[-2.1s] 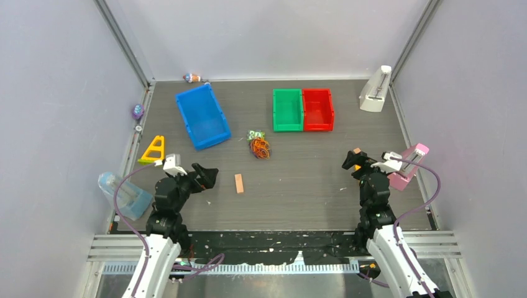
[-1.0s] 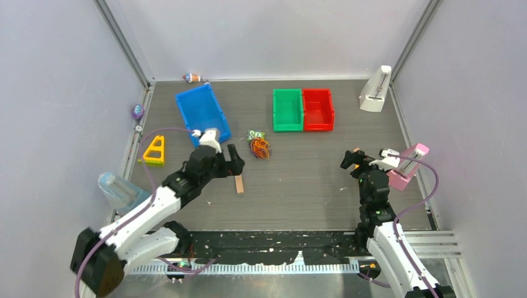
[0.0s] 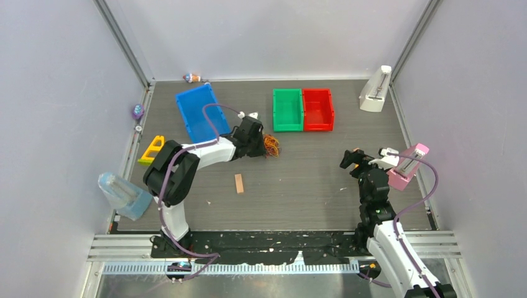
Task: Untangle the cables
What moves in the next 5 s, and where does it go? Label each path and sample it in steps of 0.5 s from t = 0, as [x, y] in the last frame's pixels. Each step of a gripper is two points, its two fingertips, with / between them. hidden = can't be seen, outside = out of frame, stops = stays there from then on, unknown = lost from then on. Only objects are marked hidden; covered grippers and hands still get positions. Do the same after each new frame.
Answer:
yellow cable: [270, 146] [269, 164] [267, 167] [266, 168] [265, 167] [267, 165] [269, 163] [280, 166] stops
orange cable: [269, 147] [268, 164] [267, 168] [266, 169] [265, 168] [267, 167] [272, 166] [285, 167] [288, 166] [287, 163] [280, 167]
yellow cable: [270, 145] [269, 163] [267, 166] [266, 167] [265, 166] [267, 164] [268, 163] stops
orange cable: [268, 147] [268, 164] [266, 167] [265, 168] [264, 167] [266, 166] [263, 165] [258, 165] [255, 163] [251, 161] [255, 167]
purple cable: [268, 147] [267, 162] [266, 166] [265, 168] [264, 168] [266, 167] [266, 168] [275, 169] [277, 167] [274, 165] [268, 171]
robot's left gripper: [266, 152]/[267, 151] [261, 166]/[262, 166] [260, 179]/[261, 179] [253, 175]/[265, 179] [249, 167]/[263, 168] [262, 165]/[262, 165] [251, 164]/[251, 164] [235, 163]/[236, 163] [226, 160]/[227, 159] [219, 159]/[219, 159] [226, 157]/[237, 157]
robot's right gripper: [347, 152]/[368, 160] [340, 152]/[361, 158] [310, 160]/[328, 160] [280, 175]/[294, 172] [269, 172]/[279, 168] [270, 171]/[271, 170] [288, 166]/[290, 166] [322, 170]/[323, 171] [334, 170]/[335, 171] [335, 167]/[336, 168] [312, 165]/[314, 165]

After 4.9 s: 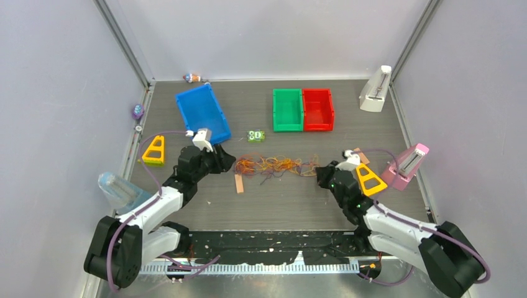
yellow cable: [280, 165] [270, 165] [268, 176] [267, 177] [267, 176] [279, 165] [286, 175] [286, 176] [285, 177] [286, 174] [295, 173]
orange cable: [282, 167] [268, 169] [266, 178] [265, 179] [265, 178] [275, 179] [288, 190] [290, 191] [291, 191] [292, 189] [295, 183]
yellow cable: [272, 165] [267, 168] [265, 178] [265, 179] [265, 178] [277, 172] [284, 179] [285, 179] [284, 179] [284, 176] [292, 173]
orange cable: [254, 166] [258, 170] [259, 177] [259, 177] [259, 176] [273, 174] [281, 184] [283, 185] [284, 185] [282, 181] [272, 176]
purple cable: [269, 170] [262, 174] [261, 183] [261, 183] [262, 179] [271, 173] [279, 180] [281, 181] [283, 181] [279, 180] [276, 177]
robot's left gripper: [226, 158]/[235, 157] [236, 155]/[249, 161] [251, 160]/[260, 169] [274, 166]/[277, 171] [275, 168]/[275, 168] [279, 134]/[279, 134] [256, 158]/[270, 158] [254, 174]/[271, 179] [266, 181]/[280, 185] [263, 182]/[263, 183] [238, 172]/[238, 173]
robot's right gripper: [317, 168]/[318, 168] [287, 156]/[288, 156] [279, 167]/[280, 167] [277, 166]/[278, 165] [281, 178]/[296, 170] [289, 175]/[303, 163] [289, 179]/[306, 171] [293, 185]/[309, 182] [286, 182]/[295, 181] [298, 179]/[299, 179] [320, 172]/[321, 172]

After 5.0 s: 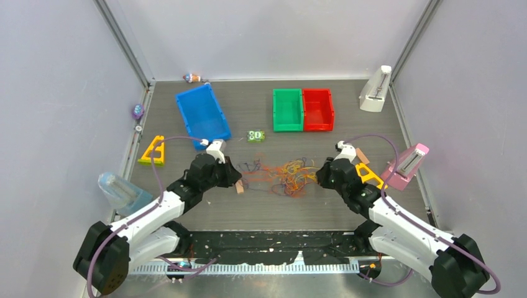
yellow cable: [296, 173] [293, 173] [295, 173] [298, 173] [313, 177] [310, 177] [310, 177] [307, 176] [302, 176] [301, 178] [314, 178]
orange cable: [295, 183] [294, 181] [296, 183] [301, 184] [326, 188] [326, 188] [326, 188] [321, 187] [312, 186] [310, 189] [322, 187]
yellow cable: [292, 173] [291, 174] [293, 173] [296, 173] [308, 177] [306, 178] [306, 178] [303, 177] [296, 176] [295, 177] [274, 168]
orange cable: [271, 175] [281, 178] [288, 179] [285, 177] [271, 172] [277, 175] [278, 176] [277, 179] [274, 179] [273, 179] [256, 173]
purple cable: [276, 176] [280, 179] [280, 179] [278, 178] [268, 173] [266, 178] [266, 181] [265, 184] [265, 185] [265, 186] [257, 181]
robot's left gripper: [237, 174]/[241, 174] [255, 174]/[272, 181] [276, 186]/[290, 194] [275, 185]/[275, 185] [231, 171]/[231, 171] [230, 173]/[243, 174] [262, 173]/[279, 182] [294, 176]/[310, 185] [289, 182]/[290, 182] [292, 184]/[293, 184] [256, 168]/[257, 168]
robot's right gripper: [317, 173]/[321, 174] [305, 176]/[320, 177] [295, 184]/[305, 185] [308, 183]/[309, 183] [351, 179]/[352, 180] [323, 172]/[346, 177] [324, 177]/[343, 181] [314, 185]/[322, 186] [322, 173]/[344, 178] [298, 182]/[313, 182] [337, 169]/[337, 170]

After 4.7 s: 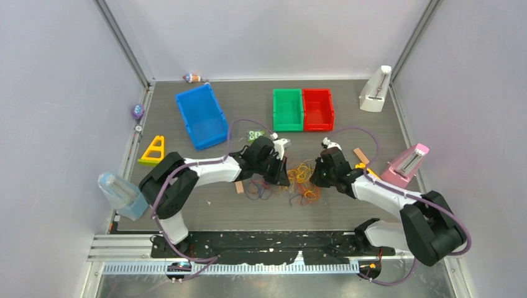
yellow cable: [302, 179] [326, 178] [324, 175] [300, 174] [303, 174] [300, 177] [296, 168] [292, 161] [288, 153] [262, 143] [238, 148]
orange cable: [309, 191] [334, 184] [331, 184] [314, 181] [311, 182] [301, 186] [298, 177] [295, 169] [299, 164] [311, 162] [286, 170]
yellow cable: [295, 177] [253, 159] [246, 158] [249, 170] [251, 175] [254, 175] [253, 172] [253, 170] [255, 167] [256, 165] [251, 168]
orange cable: [273, 179] [241, 167] [237, 169] [240, 179] [241, 181] [243, 181] [242, 178] stops
purple cable: [265, 186] [249, 176] [247, 178] [253, 183] [254, 183] [255, 183] [253, 179] [250, 176] stops
robot's left gripper: [289, 182]/[289, 183] [241, 166]/[242, 166] [234, 166]/[236, 166] [247, 166]/[263, 174] [283, 160]/[295, 173] [300, 164]/[301, 164] [298, 142]/[298, 143] [296, 143]/[296, 144] [293, 143]/[294, 143] [222, 117]/[223, 118] [208, 119]/[209, 119]
robot's right gripper: [311, 180]/[312, 180] [353, 171]/[354, 171] [346, 164]/[347, 164] [320, 156]/[321, 156] [314, 157]/[314, 157] [307, 161]/[323, 158] [299, 180]/[313, 171] [291, 176]/[303, 161] [300, 165]/[301, 164] [338, 168]/[338, 168] [329, 167]/[345, 171]

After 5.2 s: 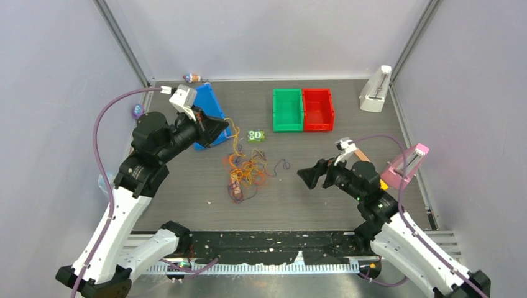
yellow cable: [236, 153] [239, 147] [236, 139] [234, 132] [208, 136] [184, 139] [180, 120] [187, 92] [188, 97] [195, 97] [185, 97]
orange cable: [256, 174] [253, 166] [250, 164] [246, 162] [288, 169] [324, 175] [319, 177] [312, 176] stops
yellow cable: [246, 170] [250, 165] [249, 162] [247, 160] [263, 162] [277, 164] stops
orange cable: [242, 175] [242, 174] [241, 173] [240, 172] [252, 174] [263, 176] stops
purple cable: [249, 175] [245, 177] [243, 177] [241, 178] [257, 176] [271, 175] stops
robot's left gripper: [227, 121]/[228, 121] [228, 116]/[228, 117] [222, 108]/[223, 109] [221, 100]/[221, 100] [162, 96]/[162, 96] [166, 115]/[166, 115] [170, 100]/[171, 99] [165, 53]/[166, 53] [175, 56]/[175, 55] [175, 75]/[176, 75] [169, 69]/[169, 68]
robot's right gripper: [298, 172]/[315, 166] [260, 180]/[271, 163] [244, 173]/[255, 155] [240, 180]/[247, 168] [298, 159]/[299, 159] [357, 161]/[357, 161] [345, 161]/[347, 161] [327, 154]/[349, 158] [321, 152]/[343, 155] stops

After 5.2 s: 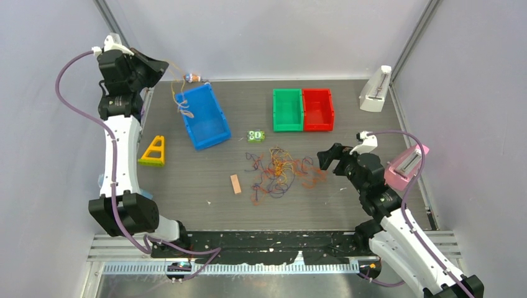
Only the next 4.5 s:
yellow cable: [180, 97] [193, 108] [201, 118] [207, 127] stops
orange cable: [312, 176] [312, 176] [312, 176] [312, 176] [312, 176] [309, 176] [304, 175] [313, 154] [320, 137] [311, 121]
robot's left gripper: [167, 63]/[167, 63] [175, 75]/[175, 75] [182, 102]/[193, 90] [194, 113]/[218, 104] [207, 153]/[233, 155] [200, 167]/[225, 166] [230, 171]/[250, 179] [250, 159]/[270, 171] [255, 164]/[273, 177] [253, 162]/[271, 175]
robot's right gripper: [319, 153]/[340, 156] [320, 154]/[341, 156] [320, 156]/[341, 159] [319, 173]/[341, 176] [313, 177]/[335, 178] [317, 178]/[317, 178] [314, 173]/[315, 173] [323, 148]/[324, 147] [330, 125]/[330, 125] [317, 103]/[318, 103]

